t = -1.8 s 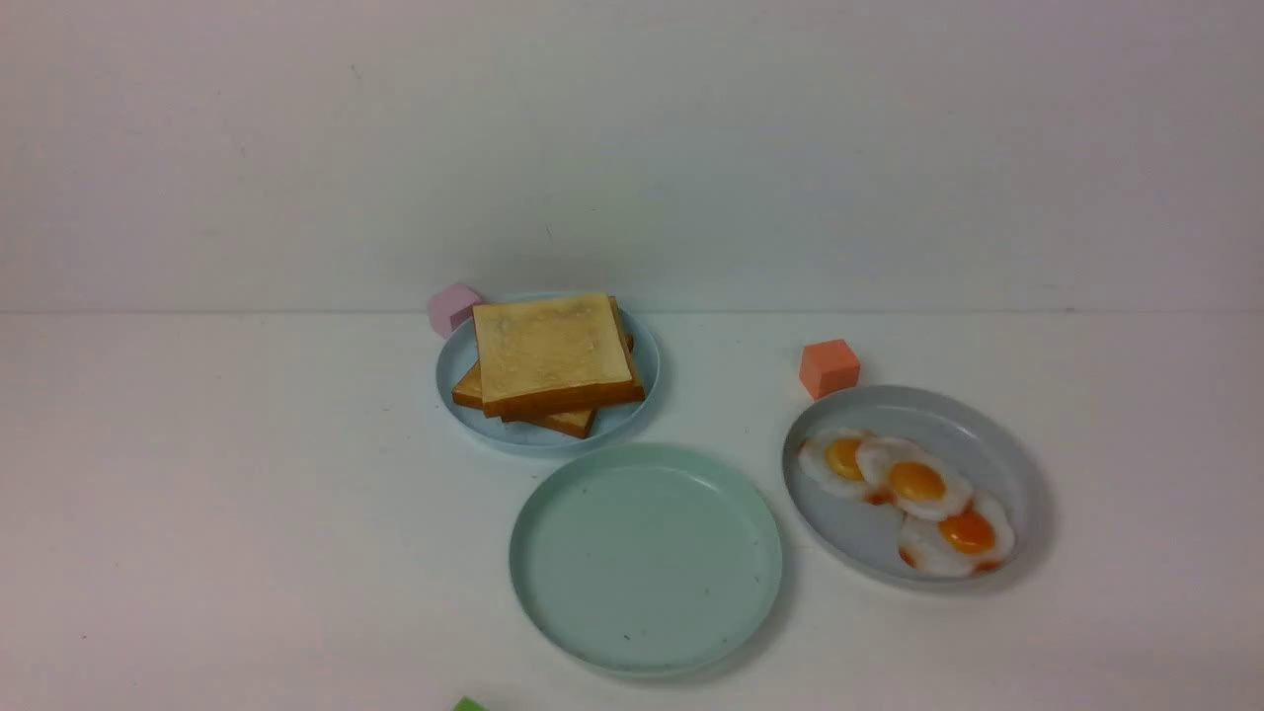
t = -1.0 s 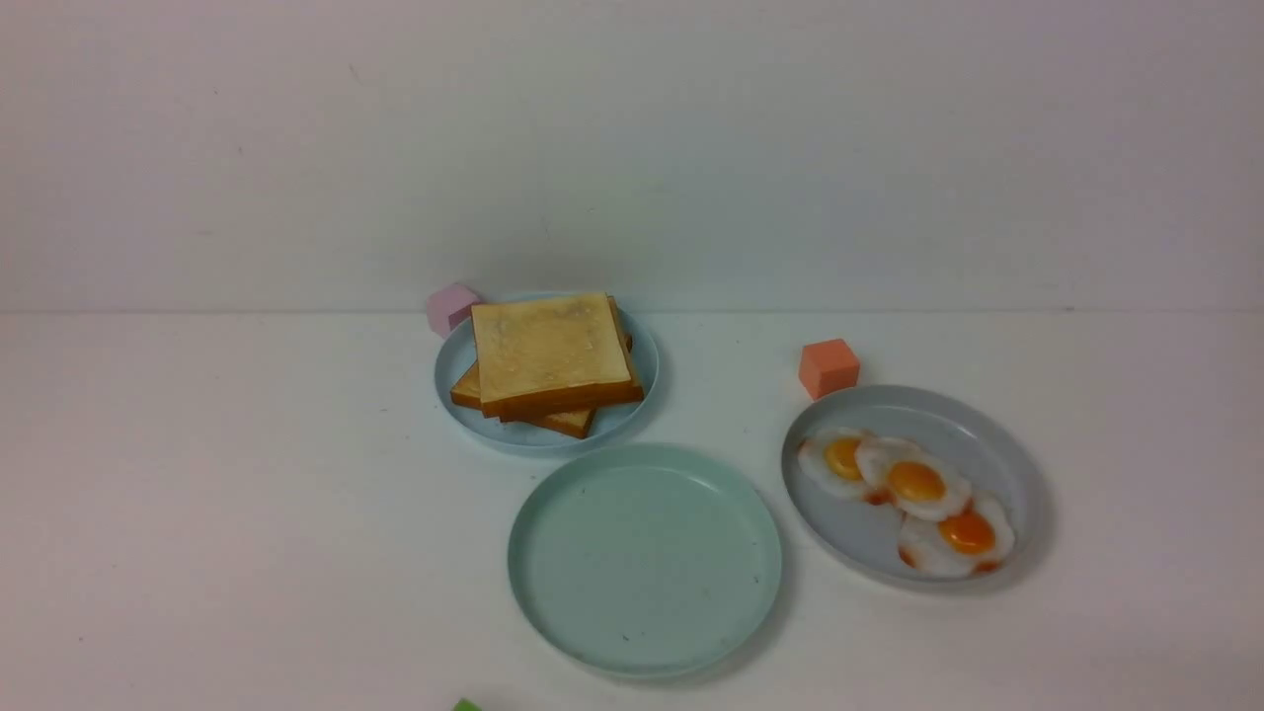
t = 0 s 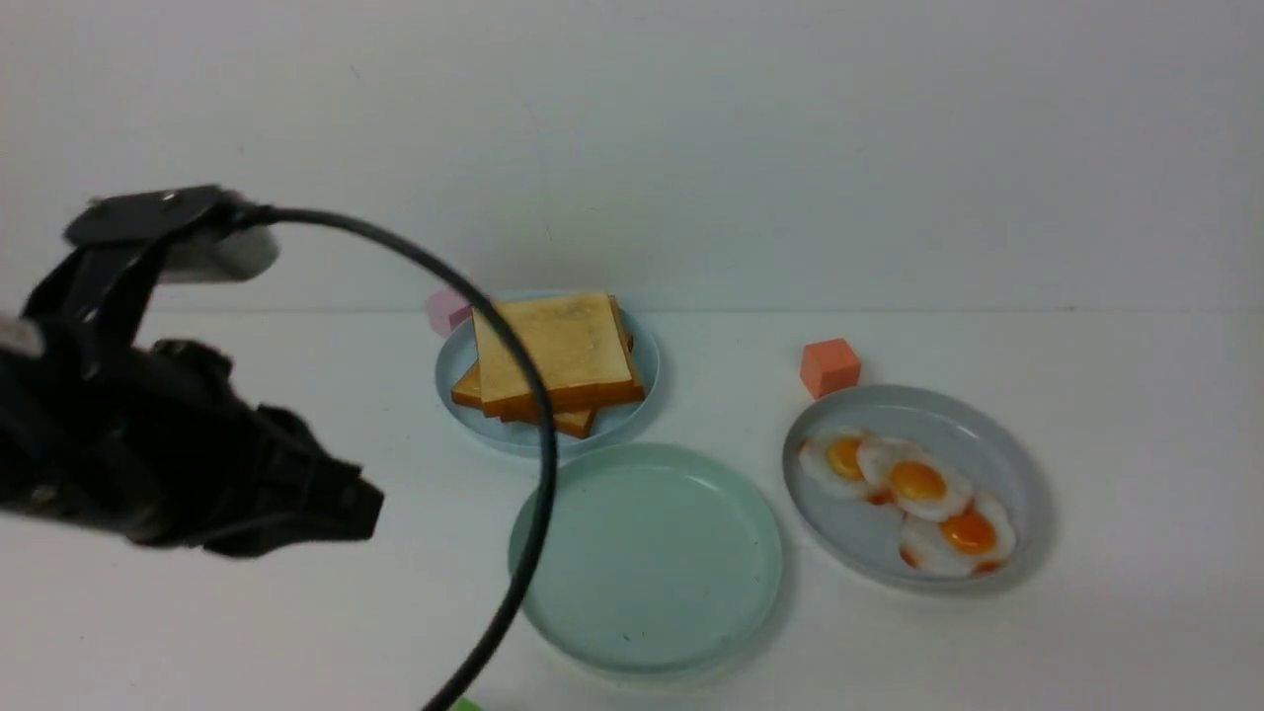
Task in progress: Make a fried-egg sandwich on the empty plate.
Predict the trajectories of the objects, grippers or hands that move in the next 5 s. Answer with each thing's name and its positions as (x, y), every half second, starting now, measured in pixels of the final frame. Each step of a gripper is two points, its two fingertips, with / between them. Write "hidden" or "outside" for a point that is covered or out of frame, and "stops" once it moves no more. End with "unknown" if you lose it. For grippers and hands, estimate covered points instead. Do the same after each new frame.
toast slice: (557, 354) (557, 354) (558, 354) (549, 349) (570, 384) (623, 478) (630, 538) (646, 563) stops
robot's left gripper: (352, 517)/(363, 519) (532, 375)/(532, 375) (559, 341)/(590, 380) (553, 372)/(573, 402) (558, 285)/(561, 289) (658, 560)/(661, 565) (660, 534)/(693, 581) (665, 392)/(677, 402) (256, 613)/(256, 613) (118, 627)/(118, 628) (122, 635)/(122, 635)
robot's right gripper: outside outside outside outside outside outside outside (1191, 574)/(1221, 553) (887, 539)/(944, 496) (881, 503)/(934, 468) (883, 501)/(926, 471)

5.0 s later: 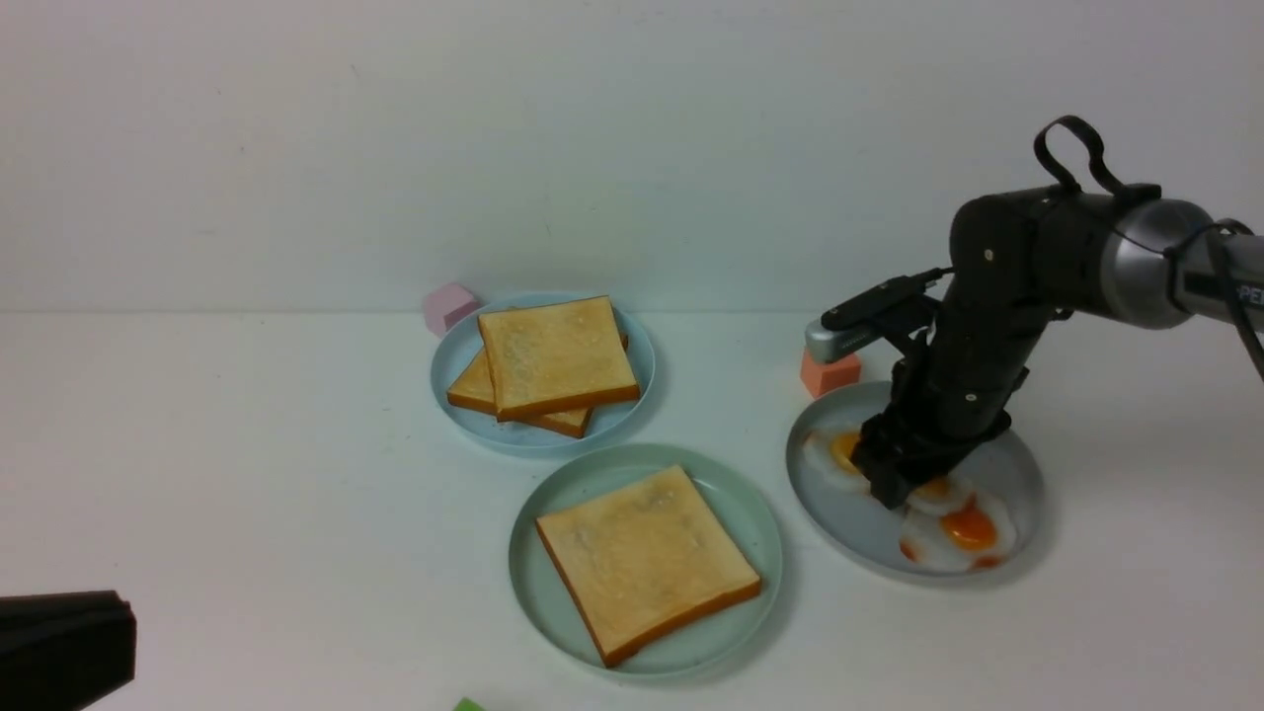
toast slice: (557, 357) (557, 357) (557, 357) (557, 357) (557, 357) (557, 357) (557, 357) (560, 354) (553, 341) (582, 404) (621, 487)
fried egg: (922, 478) (936, 464) (768, 509) (661, 546) (654, 550) (652, 549) (652, 549) (652, 549) (652, 549) hidden hidden
robot's left gripper: (122, 635)/(122, 635) (121, 658)/(121, 658) (121, 659)/(121, 659) (121, 658)/(121, 658) (442, 589)/(442, 589) (548, 364)/(548, 364) (538, 380)/(568, 414) (548, 383)/(566, 409) (552, 380)/(558, 389) (541, 301)/(544, 304) (652, 549)/(654, 553)
robot's right gripper: (883, 501)/(926, 471) (891, 473)/(941, 444) (636, 559)/(685, 510) (616, 565)/(691, 500) (833, 397)/(878, 366) outside outside outside outside outside outside

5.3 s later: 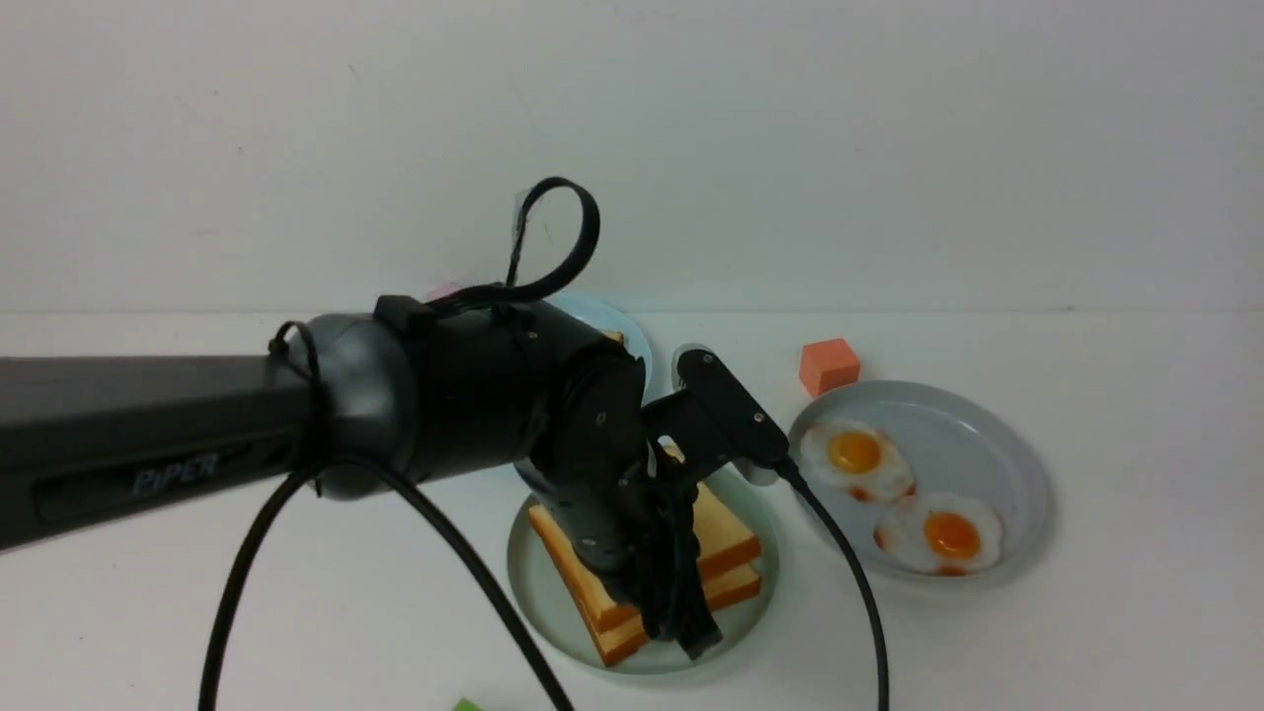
robot's left gripper: (663, 580)/(666, 586) (654, 559)/(688, 607) (449, 462)/(450, 462) outside outside outside outside outside outside outside outside

